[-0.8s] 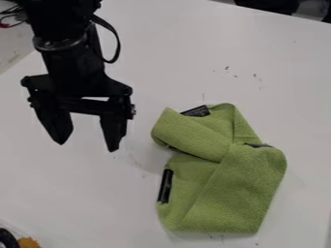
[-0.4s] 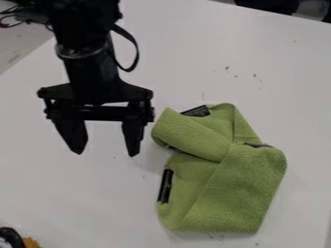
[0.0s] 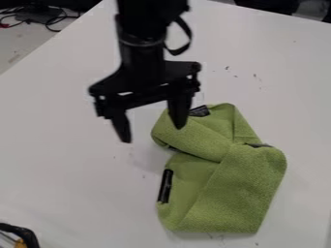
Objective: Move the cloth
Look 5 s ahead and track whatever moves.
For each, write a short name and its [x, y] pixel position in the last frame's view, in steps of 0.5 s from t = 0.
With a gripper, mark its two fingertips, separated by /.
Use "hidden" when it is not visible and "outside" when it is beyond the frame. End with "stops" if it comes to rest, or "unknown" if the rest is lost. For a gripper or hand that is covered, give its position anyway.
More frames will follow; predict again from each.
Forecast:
green cloth: [219, 170] [219, 170] [219, 170] [219, 170] [220, 170] [226, 164] [235, 156] [247, 147] [258, 141] stops
black robot gripper: [127, 142]/[179, 128] [159, 128]/[195, 107] [166, 131]/[195, 110] [173, 135]/[191, 120] [181, 130]/[189, 123] [205, 114]/[214, 109] [242, 95]/[253, 91] [273, 87]/[284, 85] [293, 91]/[304, 90] [286, 103]/[299, 100] [273, 90]/[307, 89]

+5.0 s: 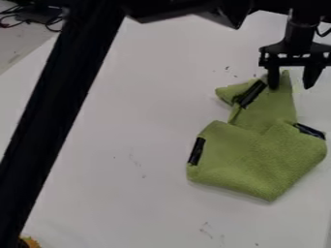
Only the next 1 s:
black robot gripper: [273, 90]/[307, 89] [224, 87]/[263, 87] [174, 84]/[219, 86]

